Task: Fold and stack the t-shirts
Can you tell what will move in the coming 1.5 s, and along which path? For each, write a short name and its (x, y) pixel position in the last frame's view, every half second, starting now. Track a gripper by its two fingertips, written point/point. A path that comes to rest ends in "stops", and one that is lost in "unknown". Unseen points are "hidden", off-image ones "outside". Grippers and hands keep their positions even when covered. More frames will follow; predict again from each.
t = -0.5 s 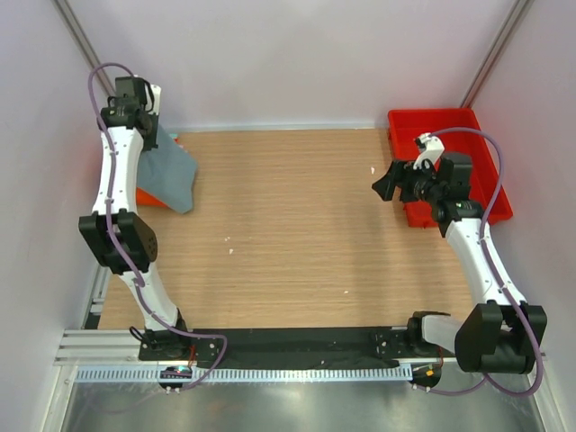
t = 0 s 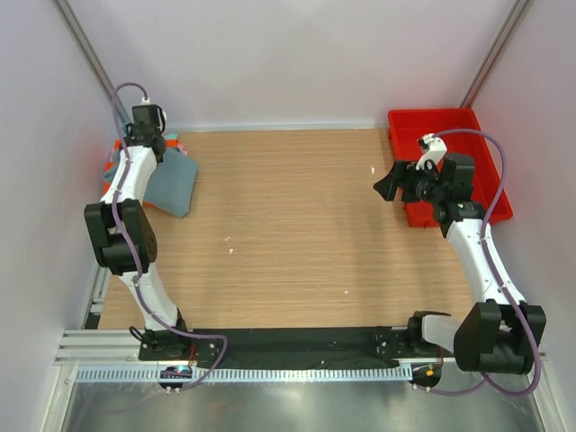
folded gray-blue t-shirt: (151, 178) (142, 174) stops
robot's left gripper: (126, 158)/(127, 158) (105, 151)/(118, 155) (149, 135)/(180, 145) (192, 154)/(225, 163)
robot's right gripper: (375, 185)/(398, 184) (377, 186)/(399, 185) (379, 185)/(405, 184) (403, 190)/(435, 195)

